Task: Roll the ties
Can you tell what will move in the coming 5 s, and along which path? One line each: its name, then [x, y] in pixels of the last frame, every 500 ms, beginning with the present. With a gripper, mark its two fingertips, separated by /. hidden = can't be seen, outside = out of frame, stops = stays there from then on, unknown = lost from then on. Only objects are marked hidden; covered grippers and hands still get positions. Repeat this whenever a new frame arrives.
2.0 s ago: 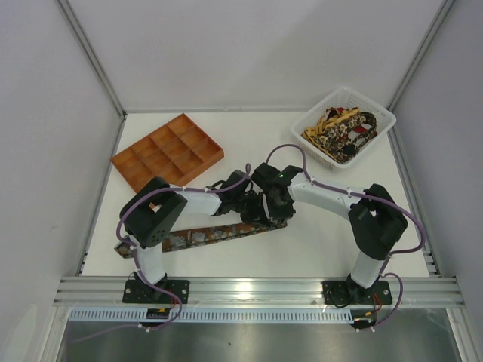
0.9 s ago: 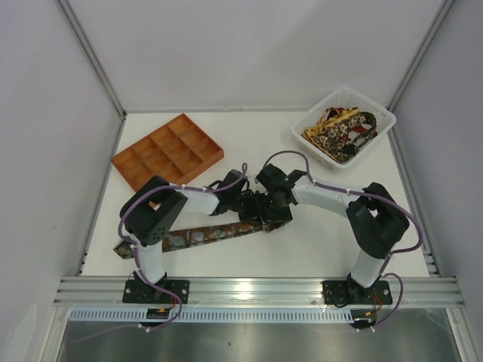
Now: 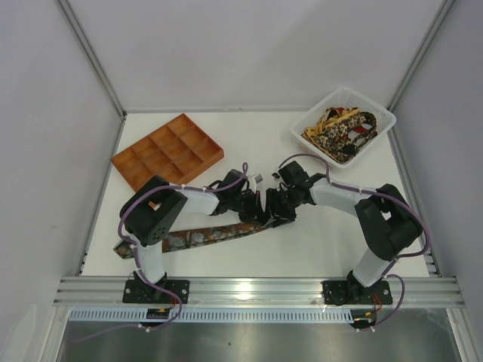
robot's left gripper: [268, 224]/[268, 224] [261, 225]/[262, 225] [255, 213]/[257, 214] [264, 206]/[266, 205] [267, 210]/[267, 210] [265, 214]/[265, 214] [263, 215]/[263, 215] [261, 215]/[262, 215] [263, 216]/[264, 216] stops
robot's right gripper: [263, 224]/[273, 225] [264, 223]/[273, 225] [264, 225]/[273, 226] [264, 226]/[273, 226] [263, 223]/[272, 223] [264, 220]/[273, 221] [267, 217]/[267, 217] [267, 223]/[267, 223] [266, 222]/[266, 222] [267, 209]/[278, 212] [268, 216]/[277, 218]

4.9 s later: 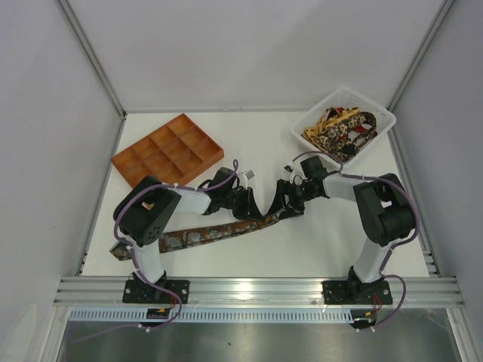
brown floral tie: [192, 238] [192, 237] [199, 237] [204, 236] [207, 235] stops
robot's left gripper: [262, 219]/[263, 219] [263, 219]/[263, 219] [260, 220]/[262, 219] [271, 222]/[273, 221] [281, 229]/[282, 228] [280, 229]/[281, 229] [280, 228]/[280, 228] [278, 226]/[279, 226] [285, 217]/[286, 217] stops
robot's right gripper: [269, 214]/[279, 217] [269, 221]/[270, 222] [278, 226]/[279, 227] [293, 230]/[294, 230] [294, 229]/[295, 229] [288, 229]/[296, 231] [283, 228]/[291, 231] [291, 226]/[293, 227] stops

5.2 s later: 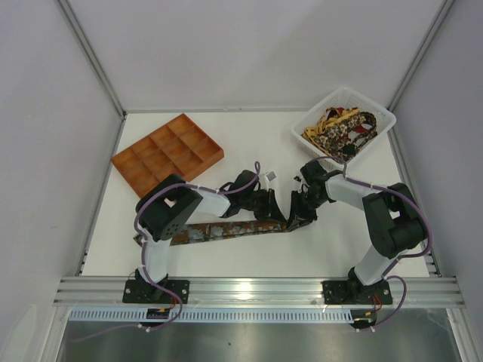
robot's left gripper: [284, 221]/[285, 221] [285, 221]/[286, 220] [284, 220]/[286, 220] [284, 220]/[286, 220] [284, 220]/[286, 220] [284, 220]/[285, 220] [284, 220]/[285, 220] [274, 220]/[275, 219] stops
robot's right gripper: [288, 228]/[291, 228] [286, 222]/[297, 224] [284, 227]/[295, 230] [287, 221]/[297, 225] [291, 222]/[299, 225] [289, 223]/[295, 224] [289, 222]/[291, 222] [282, 220]/[284, 220] [278, 222]/[279, 221] [269, 224]/[275, 221] [261, 227]/[274, 221]

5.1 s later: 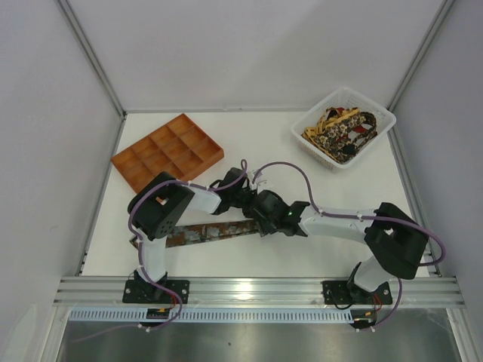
robot's left gripper: [273, 218]/[273, 218] [272, 218]/[273, 218] [270, 217]/[272, 216] [268, 214]/[271, 214] [268, 214]/[269, 214] [268, 214]/[269, 214] [267, 213]/[270, 214] [264, 210]/[269, 211] [254, 203]/[261, 204] [257, 209]/[257, 209] [260, 214]/[261, 214]
robot's right gripper: [262, 226]/[274, 221] [261, 227]/[271, 223] [262, 227]/[271, 225] [264, 229]/[272, 228] [263, 227]/[269, 229] [262, 227]/[265, 229] [261, 217]/[262, 218] [261, 218]/[262, 218] [260, 217]/[261, 218] [261, 215]/[261, 215] [263, 214]/[264, 215]

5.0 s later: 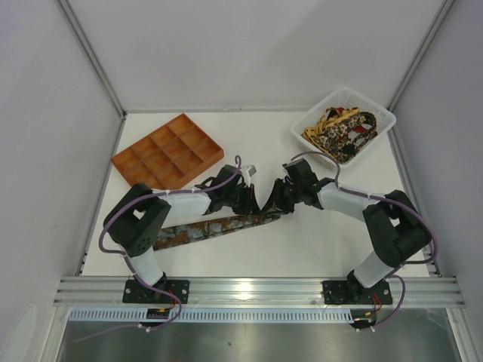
robot's left gripper: [261, 214]/[261, 214] [263, 212]/[263, 212] [263, 213]/[264, 213] [264, 213]/[264, 213] [264, 213]/[265, 213] [264, 213]/[265, 213] [264, 213]/[264, 213] [265, 210]/[265, 210] [263, 208]/[263, 208] [270, 221]/[270, 221] [269, 223]/[269, 223]
robot's right gripper: [263, 210]/[265, 212] [270, 200]/[277, 203] [267, 193]/[288, 207] [268, 202]/[287, 218] [266, 206]/[280, 220] [270, 211]/[276, 218] [265, 205]/[278, 221] [284, 206]/[301, 220] [274, 213]/[281, 215] [270, 226]/[270, 226] [267, 224]/[267, 224]

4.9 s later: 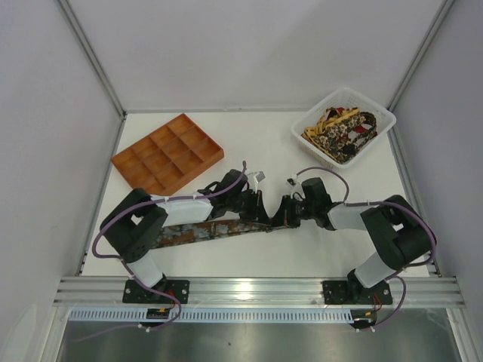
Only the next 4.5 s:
brown floral tie: [203, 232] [203, 232] [203, 232] [204, 229] [205, 229] [205, 229] [203, 229] [210, 230] stops
robot's left gripper: [270, 223]/[270, 223] [271, 219]/[271, 219] [270, 223]/[270, 223] [268, 219]/[268, 219] [267, 218]/[267, 218] [266, 218]/[266, 218] [262, 217]/[262, 217] [261, 215]/[262, 215] [261, 216]/[262, 216] [274, 224]/[274, 224]
robot's right gripper: [268, 225]/[268, 225] [273, 212]/[278, 214] [281, 215]/[293, 220] [277, 219]/[286, 223] [275, 210]/[283, 213] [270, 214]/[276, 216] [269, 216]/[272, 217] [276, 218]/[279, 219] [285, 218]/[289, 219] [283, 219]/[288, 220]

